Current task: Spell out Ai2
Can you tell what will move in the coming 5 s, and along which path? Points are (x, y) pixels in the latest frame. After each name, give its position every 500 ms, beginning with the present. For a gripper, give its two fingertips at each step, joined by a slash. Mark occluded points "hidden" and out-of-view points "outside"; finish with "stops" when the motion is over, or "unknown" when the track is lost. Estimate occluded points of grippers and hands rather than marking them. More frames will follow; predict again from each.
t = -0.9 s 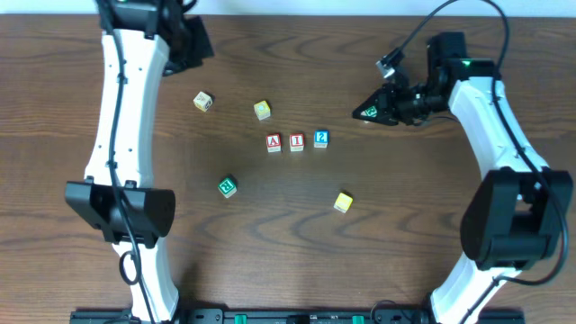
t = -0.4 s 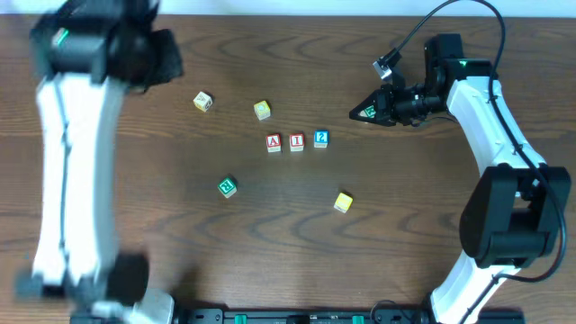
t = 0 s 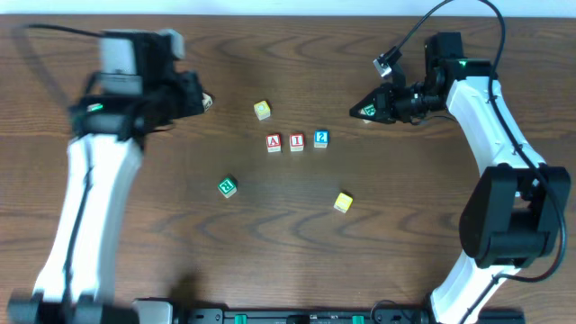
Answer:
robot's left gripper: (200, 90)/(201, 90) (244, 124)/(244, 124) (257, 141)/(258, 141) (259, 142)/(259, 142) (265, 141)/(265, 141) (271, 142)/(272, 142) (275, 145)/(276, 144) (267, 144)/(268, 143) (253, 131)/(253, 131) (188, 111)/(238, 120) (174, 137)/(226, 150)
robot's right gripper: (352, 112)/(352, 112) (349, 128)/(349, 128) (344, 141)/(344, 141) (338, 137)/(338, 137) (327, 138)/(327, 138) (323, 139)/(323, 139) (319, 142)/(319, 142) (321, 146)/(321, 146) (339, 134)/(339, 134) (366, 95)/(412, 80) (397, 143)/(451, 112)

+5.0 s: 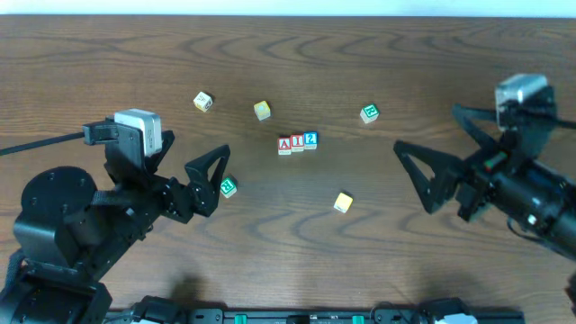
robot's left gripper: (174, 136)/(226, 149) (163, 166)/(216, 174) (101, 194)/(157, 188) (121, 207)/(164, 194) (117, 206)/(160, 192) stops
robot's right gripper: (396, 142)/(450, 111) (396, 144)/(450, 113) (396, 144)/(450, 113) (396, 143)/(450, 113) (396, 144)/(450, 113) (396, 144)/(450, 113) (402, 153)/(460, 122) (399, 209)/(454, 177) (385, 232)/(429, 209) (378, 240)/(419, 217) (378, 240)/(419, 217)

